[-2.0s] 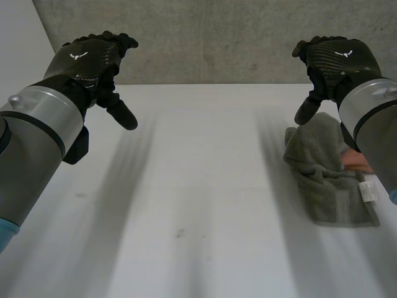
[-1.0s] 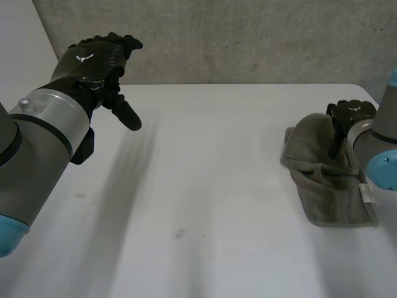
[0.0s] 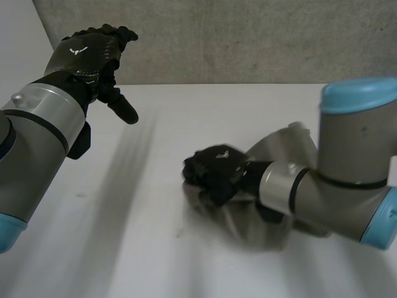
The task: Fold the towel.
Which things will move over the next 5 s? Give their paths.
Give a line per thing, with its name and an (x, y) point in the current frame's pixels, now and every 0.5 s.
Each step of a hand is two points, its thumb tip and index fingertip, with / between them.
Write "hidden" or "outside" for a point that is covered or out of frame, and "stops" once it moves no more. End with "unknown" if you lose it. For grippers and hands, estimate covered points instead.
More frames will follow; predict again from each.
grey towel: (264, 191) (259, 203) (257, 208) (259, 204) (273, 214) (245, 138) (220, 86) (209, 130) (198, 174) (195, 176) (195, 176)
left robot hand: (134, 120)/(136, 37) (152, 162)/(158, 88) (184, 240)/(187, 173) (200, 239)/(203, 178) (200, 232)/(203, 188) (173, 123)/(175, 91) (150, 51)/(152, 25) (146, 128)/(151, 88) (141, 205)/(151, 151) (125, 177)/(133, 150) (125, 180)/(138, 157)
right robot hand: (203, 199)/(187, 178) (265, 194)/(244, 152) (298, 206)/(277, 169) (292, 187)/(283, 168) (303, 166)/(294, 151) (314, 102)/(304, 77) (322, 61)/(312, 30) (322, 113)/(313, 89) (321, 165)/(314, 148) (318, 177)/(310, 160) (317, 180)/(310, 163)

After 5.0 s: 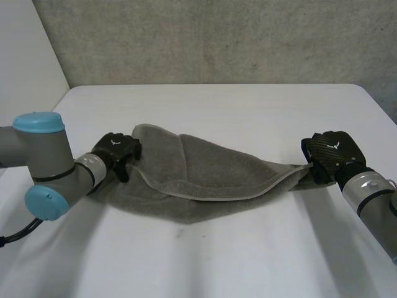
grey towel: (195, 176) (197, 170) (208, 143) (214, 137) (211, 50) (207, 108) (207, 155) (216, 155) (226, 155) (223, 153) (211, 149)
left robot hand: (125, 180)/(138, 157) (117, 171)/(128, 154) (74, 117)/(84, 101) (30, 67)/(41, 50) (62, 10)/(67, 0) (89, 107)/(95, 88) (106, 177)/(113, 151) (82, 139)/(91, 116) (58, 101)/(68, 81) (63, 109)/(73, 92) (86, 148)/(95, 133)
right robot hand: (317, 180)/(310, 163) (321, 170)/(314, 152) (343, 118)/(334, 101) (388, 36)/(377, 14) (345, 3)/(340, 0) (318, 112)/(310, 100) (303, 187)/(292, 167) (337, 127)/(325, 104) (371, 67)/(358, 41) (366, 73)/(354, 49) (336, 123)/(326, 103)

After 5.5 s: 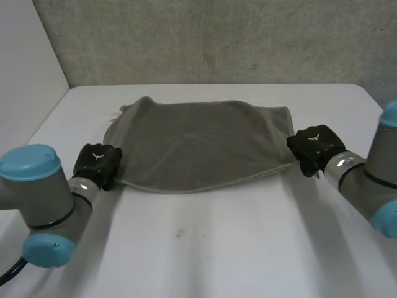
grey towel: (200, 146) (215, 181) (221, 177) (221, 174) (220, 175) (218, 175) (282, 184) (239, 177) (223, 188) stops
left robot hand: (110, 188)/(117, 174) (85, 231)/(102, 208) (114, 171)/(125, 154) (125, 158)/(132, 129) (127, 165)/(133, 117) (129, 171)/(134, 105) (130, 176)/(135, 111) (126, 174)/(131, 108) (128, 176)/(134, 110) (140, 177)/(148, 110) (167, 180)/(175, 115)
right robot hand: (306, 173)/(297, 158) (371, 204)/(352, 183) (342, 165)/(329, 146) (335, 166)/(324, 149) (340, 182)/(330, 164) (345, 197)/(335, 180) outside (226, 155)/(210, 133) (163, 219)/(145, 204) (251, 190)/(230, 142) (290, 214)/(275, 170)

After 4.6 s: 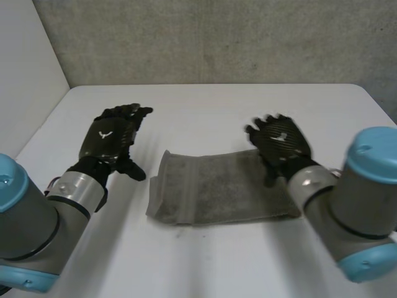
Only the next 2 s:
grey towel: (223, 188) (223, 188) (222, 185) (197, 191) (195, 197)
left robot hand: (143, 178)/(151, 110) (173, 181)/(181, 116) (172, 191)/(177, 127) (133, 168)/(130, 106) (150, 168)/(151, 106)
right robot hand: (269, 184)/(247, 129) (296, 222)/(282, 181) (299, 200)/(292, 183) (169, 206)/(156, 194) (215, 204)/(188, 148)

